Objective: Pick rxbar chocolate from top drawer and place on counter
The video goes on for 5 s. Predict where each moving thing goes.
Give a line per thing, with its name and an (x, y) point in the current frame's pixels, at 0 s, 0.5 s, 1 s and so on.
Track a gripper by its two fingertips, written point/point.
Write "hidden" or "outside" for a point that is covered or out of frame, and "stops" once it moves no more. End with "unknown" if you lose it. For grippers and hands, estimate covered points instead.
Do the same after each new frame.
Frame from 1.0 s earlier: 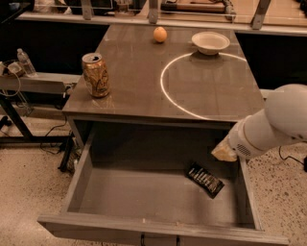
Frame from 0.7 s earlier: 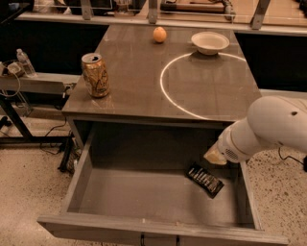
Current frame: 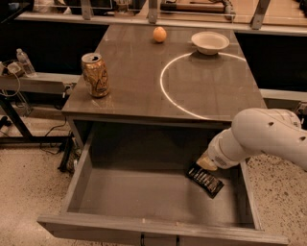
black rxbar chocolate bar: (205, 180) (205, 180) (205, 180) (205, 180) (205, 180) (204, 183) (206, 184) (213, 180) (232, 165) (250, 156) (249, 133)
robot gripper with yellowish fingers: (197, 163)/(200, 160) (192, 173)/(200, 162) (189, 190)/(204, 162) (189, 196)/(207, 163) (191, 194)/(204, 172) (192, 188)/(200, 176) (193, 186)/(199, 178) (200, 182)/(206, 173) (217, 168)/(223, 157) (233, 157)/(239, 142) (232, 135)/(239, 118)

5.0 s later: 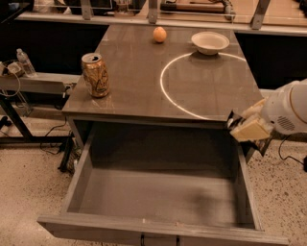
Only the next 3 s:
black rxbar chocolate bar: (249, 133) (228, 102) (199, 79) (182, 83) (174, 84) (172, 88) (172, 88)
robot gripper with yellowish fingers: (232, 135)/(239, 118) (213, 106)/(221, 87) (186, 84)/(193, 66) (170, 89)/(176, 72) (163, 89)/(169, 74) (165, 95)/(175, 65) (177, 103)/(191, 48)

